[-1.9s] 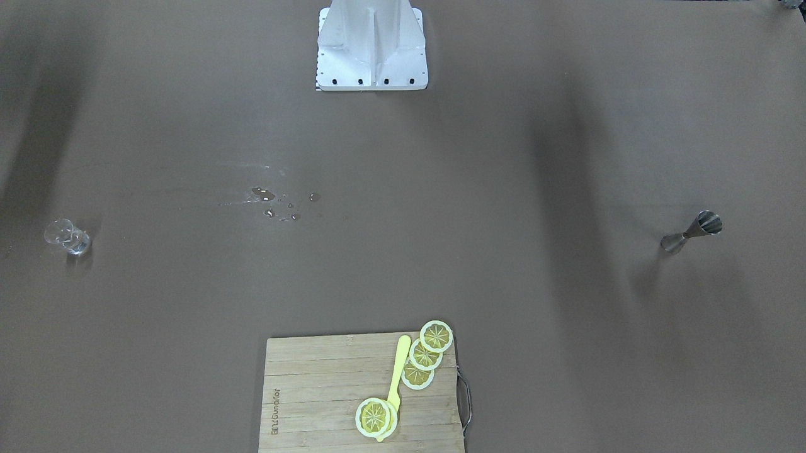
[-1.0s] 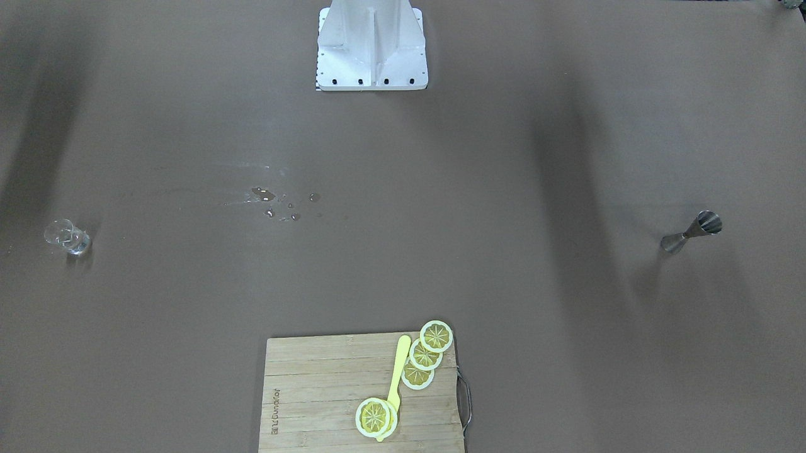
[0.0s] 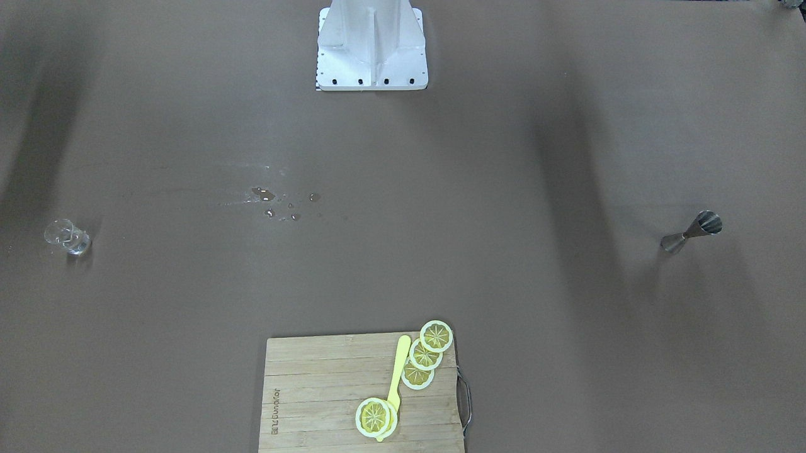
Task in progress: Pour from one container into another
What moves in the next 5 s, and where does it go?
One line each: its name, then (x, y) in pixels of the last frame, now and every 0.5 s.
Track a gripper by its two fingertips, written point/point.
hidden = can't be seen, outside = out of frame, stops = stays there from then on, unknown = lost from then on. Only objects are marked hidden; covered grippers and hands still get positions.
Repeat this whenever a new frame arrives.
robot's left gripper: outside outside outside outside outside outside outside/(791, 170) (804, 180)/(749, 185) (756, 188)/(704, 197) (747, 179)/(699, 189) (739, 185)/(696, 196)

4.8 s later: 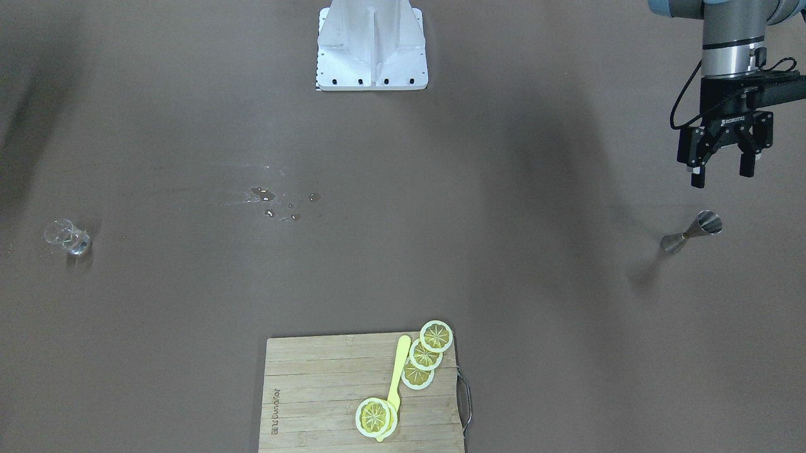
robot's left gripper: (741, 181)/(696, 192) (741, 190)/(700, 203) (728, 204)/(689, 217) (712, 214)/(675, 226) (709, 214)/(673, 226) (712, 216)/(677, 228) (709, 216)/(674, 229) (706, 219)/(671, 232) (713, 225)/(678, 240) (710, 231)/(679, 244) (704, 238)/(686, 246)
robot's right gripper: outside outside outside (34, 210)/outside (68, 216)/(26, 247) (83, 216)/(42, 247) (82, 223)/(43, 255) (85, 222)/(46, 256) (79, 226)/(39, 259) (92, 227)/(52, 259) (93, 227)/(54, 258)

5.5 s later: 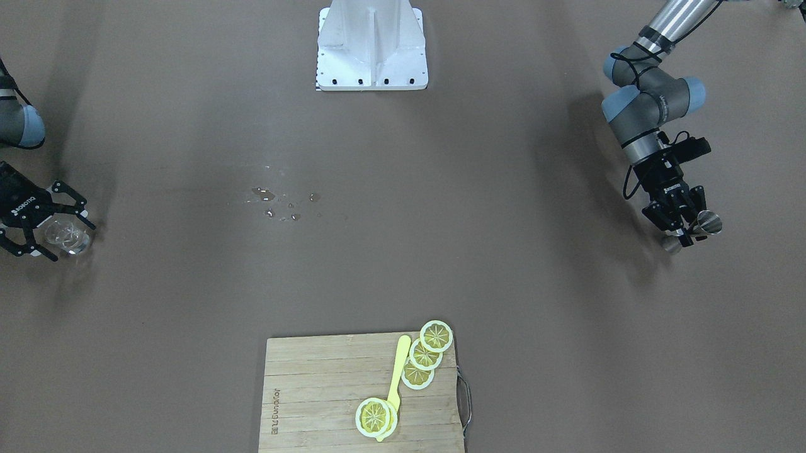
small clear glass measuring cup: (68, 237) (68, 236) (67, 236) (71, 235) (89, 236) (107, 236) (142, 226) (181, 213) (216, 199) (237, 183) (250, 173)
steel double-cone jigger: (693, 232) (691, 229) (689, 227) (681, 221) (657, 205) (633, 189) (582, 181) (523, 176) (464, 174) (421, 185) (398, 196)
robot's left gripper: (703, 240)/(690, 246) (702, 242)/(692, 246) (698, 243)/(690, 246) (692, 233)/(684, 236) (684, 221)/(675, 223) (641, 205)/(631, 206) (588, 196)/(577, 196) (532, 192)/(520, 189) (468, 193)/(459, 188) (419, 202)/(413, 194) (397, 215)/(393, 207)
robot's right gripper: (93, 229)/(57, 258) (92, 233)/(62, 257) (91, 235)/(65, 256) (89, 237)/(69, 254) (92, 235)/(72, 253) (126, 237)/(107, 257) (189, 236)/(172, 258) (220, 216)/(205, 239) (234, 200)/(221, 224) (255, 184)/(242, 207) (272, 175)/(260, 198)

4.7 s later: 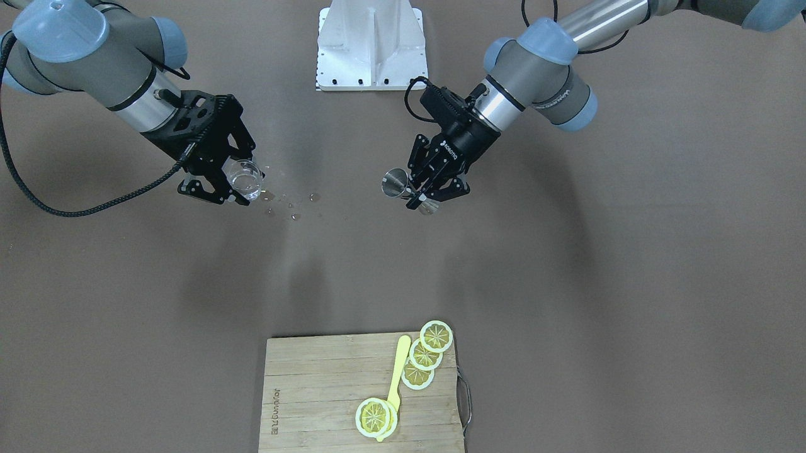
small clear glass measuring cup: (244, 177) (253, 171) (263, 164) (272, 157) (278, 157) (285, 156) (289, 155) (291, 153) (292, 149) stops
steel double-cone jigger: (408, 190) (392, 199) (376, 207) (361, 216) (345, 202) (330, 187) (322, 179) (321, 178) stops
robot's left gripper: (408, 208)/(403, 200) (391, 222)/(388, 213) (373, 233)/(371, 223) (355, 229)/(354, 219) (336, 213)/(336, 204) (324, 198)/(323, 190) (319, 193)/(319, 184) (319, 191)/(318, 183) (318, 188)/(317, 179) stops
robot's right gripper: (261, 180)/(248, 204) (277, 168)/(266, 191) (281, 155)/(269, 178) (284, 160)/(271, 182) (289, 165)/(277, 187) (292, 161)/(279, 183) (293, 154)/(281, 176) (294, 150)/(282, 171) (291, 147)/(280, 168) (294, 140)/(283, 162) (290, 137)/(279, 158)

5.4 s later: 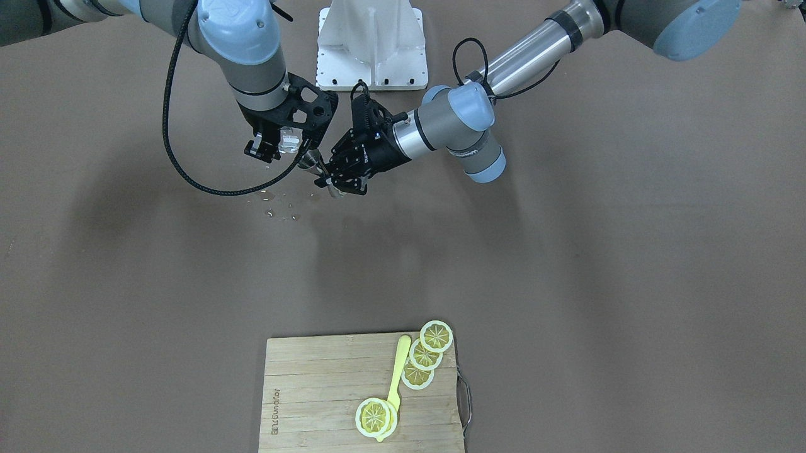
small clear glass measuring cup: (292, 143) (294, 144) (296, 145) (298, 146) (300, 147) (301, 147) (286, 142) (271, 137) (232, 139) (176, 147) (120, 155)
steel double-cone jigger: (320, 172) (320, 171) (320, 170) (320, 170) (320, 170) (320, 170) (318, 168) (316, 166) (320, 162) (329, 158) (338, 154)
robot's left gripper: (317, 185)/(317, 176) (316, 184)/(316, 176) (315, 183)/(315, 174) (315, 182)/(315, 174) (315, 182)/(315, 173) (315, 182)/(315, 173) (315, 182)/(315, 173) (314, 182)/(314, 173) (308, 176)/(308, 168) (305, 169)/(305, 160) (323, 170)/(322, 161)
robot's right gripper: (287, 135)/(276, 157) (288, 139)/(278, 160) (288, 138)/(277, 159) (289, 136)/(277, 157) (290, 136)/(278, 157) (291, 134)/(279, 156) (288, 131)/(276, 153) (275, 135)/(263, 157) (248, 137)/(236, 159) (193, 152)/(179, 173) (141, 157)/(125, 178)

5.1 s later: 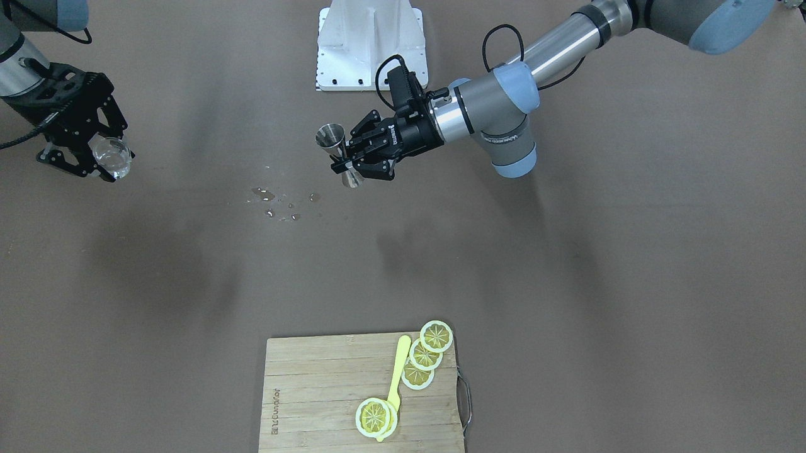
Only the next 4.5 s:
small clear glass measuring cup: (110, 156) (68, 175) (39, 193) (37, 207) (37, 220) (37, 232) (49, 233) (60, 234) stops
steel double-cone jigger: (340, 154) (384, 157) (429, 158) (474, 152) (517, 151) (559, 151) (574, 167) (590, 184) (585, 199) (581, 208)
robot's left gripper: (329, 170)/(328, 161) (372, 178)/(369, 170) (418, 177)/(413, 170) (467, 174)/(458, 167) (520, 170)/(508, 165) (558, 171)/(546, 168) (576, 183)/(563, 181) (594, 202)/(582, 203) (584, 215)/(572, 216) (585, 230)/(574, 231)
robot's right gripper: (133, 159)/(116, 180) (84, 176)/(62, 196) (67, 195)/(44, 213) (62, 210)/(40, 227) (59, 225)/(36, 242) (63, 236)/(41, 254) (72, 237)/(51, 255) (83, 236)/(63, 254) stops

